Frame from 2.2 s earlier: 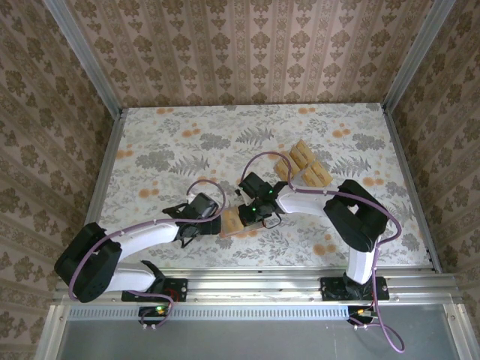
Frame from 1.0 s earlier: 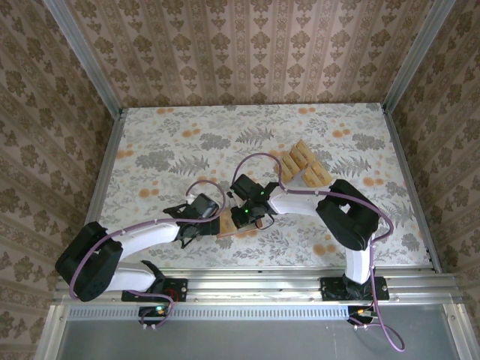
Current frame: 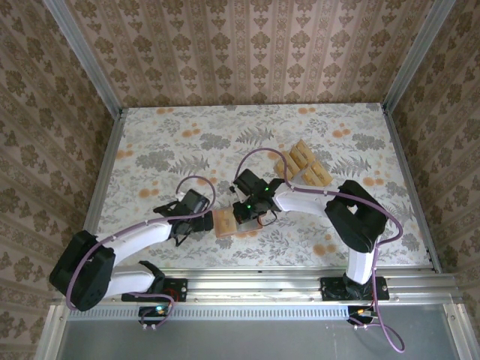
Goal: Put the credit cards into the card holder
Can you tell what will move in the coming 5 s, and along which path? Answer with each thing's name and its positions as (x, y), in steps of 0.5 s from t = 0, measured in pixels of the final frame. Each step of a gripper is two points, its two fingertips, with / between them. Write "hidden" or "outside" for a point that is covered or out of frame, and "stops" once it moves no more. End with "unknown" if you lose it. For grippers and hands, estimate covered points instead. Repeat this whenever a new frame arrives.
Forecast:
robot's left gripper: (179, 222)/(206, 220) (184, 214)/(211, 212) (190, 210)/(216, 210) (193, 210)/(219, 211) (202, 210)/(228, 214) (212, 215)/(238, 221) (212, 217)/(237, 224) (212, 217)/(237, 224) (213, 217)/(238, 223) (212, 213)/(237, 220) (183, 207)/(210, 206)
robot's right gripper: (238, 216)/(239, 216) (248, 205)/(256, 203) (244, 208)/(253, 206) (243, 211)/(252, 209) (240, 211)/(249, 209) (238, 211)/(247, 209) (238, 211)/(247, 209) (241, 206)/(251, 205) (242, 210)/(252, 209) (239, 213)/(249, 212) (222, 212)/(234, 210)

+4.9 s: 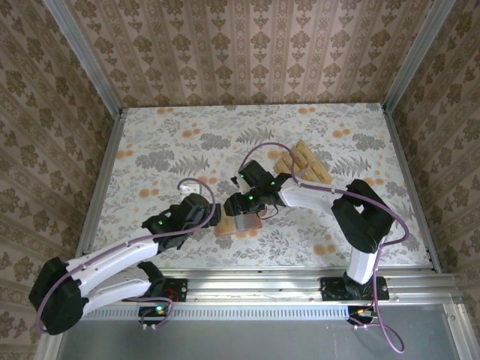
gold credit card: (312, 179) (312, 179) (312, 179) (312, 181) (311, 182) (311, 182) (311, 182) (311, 182) (309, 181) (307, 169) (268, 193)
robot's right gripper: (227, 212)/(238, 210) (215, 219)/(227, 218) (219, 209)/(231, 208) (271, 172)/(284, 172) (307, 169)/(317, 167) (311, 173)/(320, 171) (311, 177)/(318, 176) (310, 177)/(313, 176) (308, 175)/(309, 175) (305, 161)/(306, 161) (265, 192)/(265, 191)

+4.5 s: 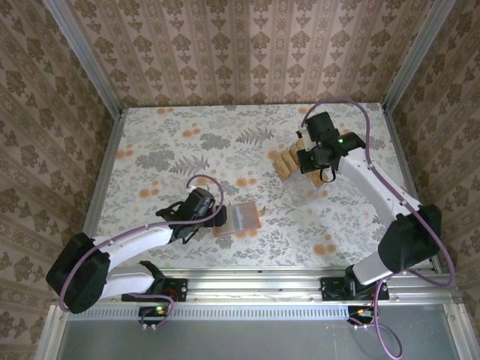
gold credit card: (307, 169) (268, 193) (243, 209) (242, 212) (244, 213) (245, 214) (249, 210) (250, 210) (250, 209) (246, 208) (240, 209)
robot's left gripper: (195, 212)/(220, 211) (193, 212)/(219, 213) (191, 216)/(218, 218) (195, 215)/(221, 218) (196, 215)/(223, 217) (194, 218)/(220, 220) (194, 218)/(220, 219) (196, 216)/(222, 218) (193, 222)/(219, 225) stops
robot's right gripper: (305, 162)/(306, 161) (265, 191)/(266, 191) (245, 205)/(245, 205) (245, 209)/(245, 209) (246, 211)/(246, 210) (248, 211)/(248, 211) (252, 205)/(253, 205) (252, 207)/(253, 207) (252, 206)/(252, 206) (250, 202)/(250, 202) (244, 206)/(245, 206)

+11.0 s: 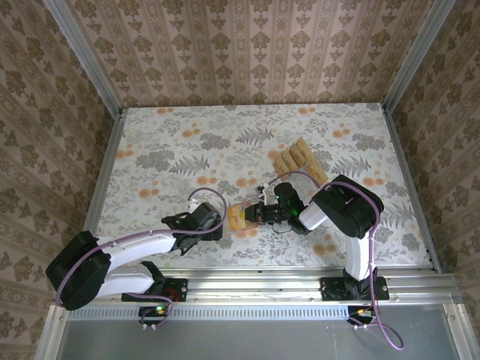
gold credit card: (237, 218) (237, 218) (236, 218) (238, 216) (241, 214) (243, 214) (244, 214) (248, 207) (248, 208) (246, 210) (245, 209)
robot's left gripper: (189, 225)/(215, 226) (189, 225)/(215, 226) (189, 225)/(215, 226) (189, 225)/(215, 226) (185, 227)/(212, 228) (184, 225)/(211, 226) (193, 214)/(220, 216) (194, 218)/(220, 220) stops
robot's right gripper: (242, 215)/(242, 215) (241, 216)/(241, 216) (240, 216)/(240, 216) (240, 215)/(241, 215) (243, 213)/(243, 213) (249, 212)/(249, 212) (249, 212)/(249, 212) (253, 205)/(253, 205) (253, 204)/(254, 204) (250, 207)/(250, 208) (248, 206)/(249, 206)

